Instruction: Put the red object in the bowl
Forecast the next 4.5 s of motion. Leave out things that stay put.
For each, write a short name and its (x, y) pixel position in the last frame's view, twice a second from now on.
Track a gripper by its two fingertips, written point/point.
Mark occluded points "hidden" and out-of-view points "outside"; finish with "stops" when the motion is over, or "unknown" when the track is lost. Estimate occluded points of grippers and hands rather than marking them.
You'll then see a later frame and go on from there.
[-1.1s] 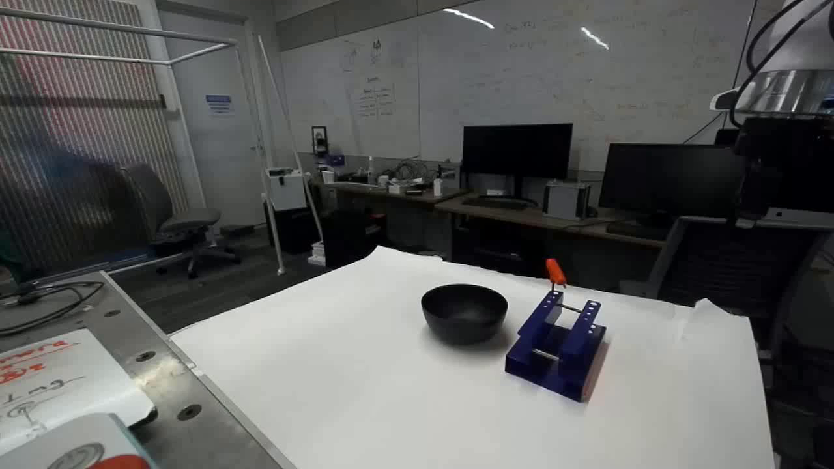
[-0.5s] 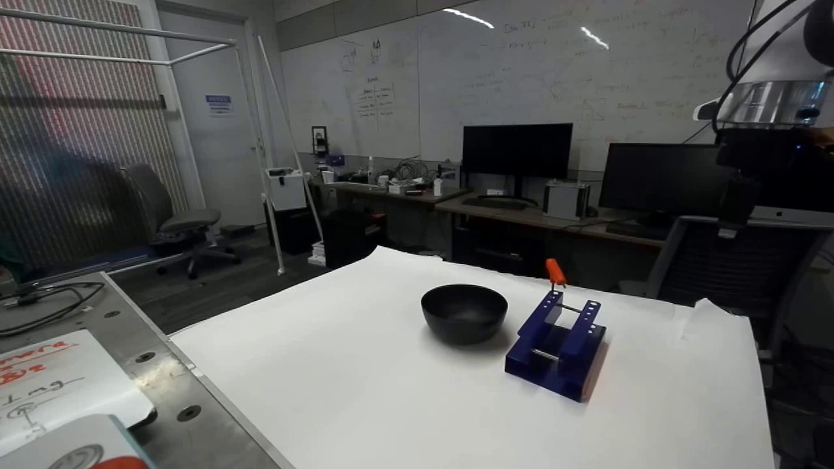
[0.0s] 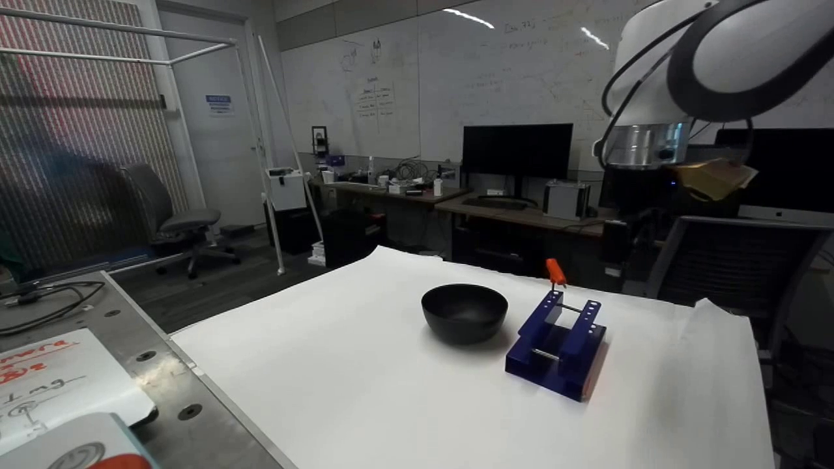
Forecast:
red T-handle hex key: (555, 280) (555, 280) (555, 280) (565, 282) (573, 270) (537, 276) (501, 282) (481, 307) (500, 315) (500, 317)
gripper: (638, 272)/(616, 292) (580, 279)/(548, 295) (569, 274)/(539, 287) (562, 276)/(551, 280) (568, 261)/(560, 265) (542, 206)/(534, 210) (499, 257)/(492, 259) (478, 294)/(472, 295) (488, 293)/(475, 295) (510, 293)/(484, 296)

